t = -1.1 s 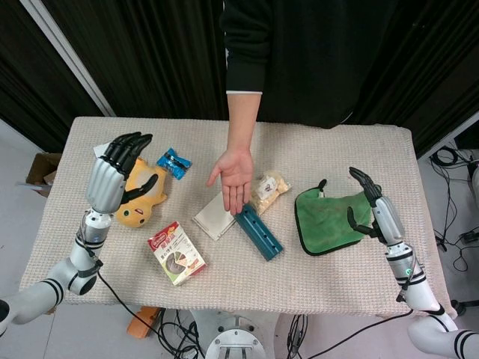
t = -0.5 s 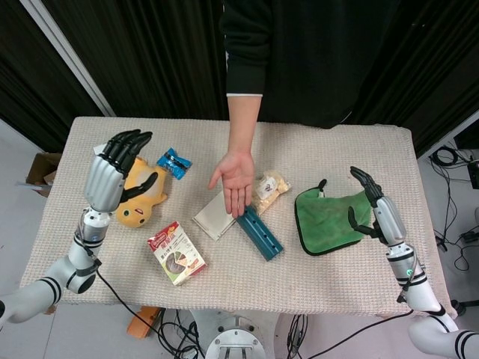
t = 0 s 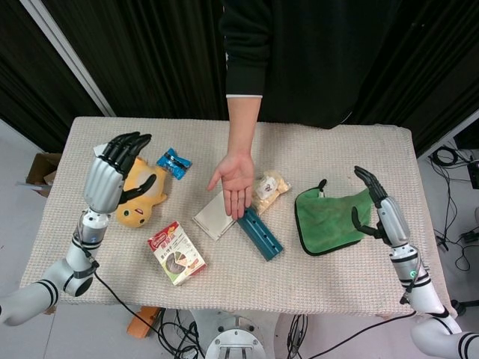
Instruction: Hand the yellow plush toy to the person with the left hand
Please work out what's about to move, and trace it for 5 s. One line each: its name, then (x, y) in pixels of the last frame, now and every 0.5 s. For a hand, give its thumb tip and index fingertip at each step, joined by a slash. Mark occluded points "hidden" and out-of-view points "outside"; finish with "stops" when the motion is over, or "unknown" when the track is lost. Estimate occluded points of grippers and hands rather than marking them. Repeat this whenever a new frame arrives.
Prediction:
yellow plush toy: (140, 191) (140, 191) (140, 191) (140, 191) (139, 191) (137, 190) (145, 190) (153, 173) (198, 157) (231, 169) (231, 168)
left robot hand: (154, 177)/(150, 136) (129, 209)/(141, 163) (106, 237)/(127, 197) (128, 232)/(150, 197) (135, 229)/(157, 198) (138, 223)/(153, 203) (146, 221)/(158, 207) (152, 208)/(163, 195) (192, 196)/(204, 184) (226, 204)/(237, 194) (219, 201)/(235, 185)
right robot hand: (354, 208)/(355, 168) (369, 204)/(372, 164) (370, 207)/(373, 167) (371, 205)/(373, 166) (371, 204)/(373, 166) (372, 204)/(374, 165) (374, 204)/(378, 165) (380, 206)/(385, 168) (390, 206)/(397, 168) (397, 205)/(406, 166) (398, 205)/(407, 166)
human hand: (209, 189)/(228, 215) (207, 189)/(228, 214) (204, 188)/(225, 215) (206, 187)/(226, 212) (209, 186)/(229, 211) (210, 185)/(231, 210) (210, 184)/(231, 209) (210, 182)/(229, 208) (208, 179)/(222, 206) (207, 178)/(222, 205) (207, 175)/(221, 203)

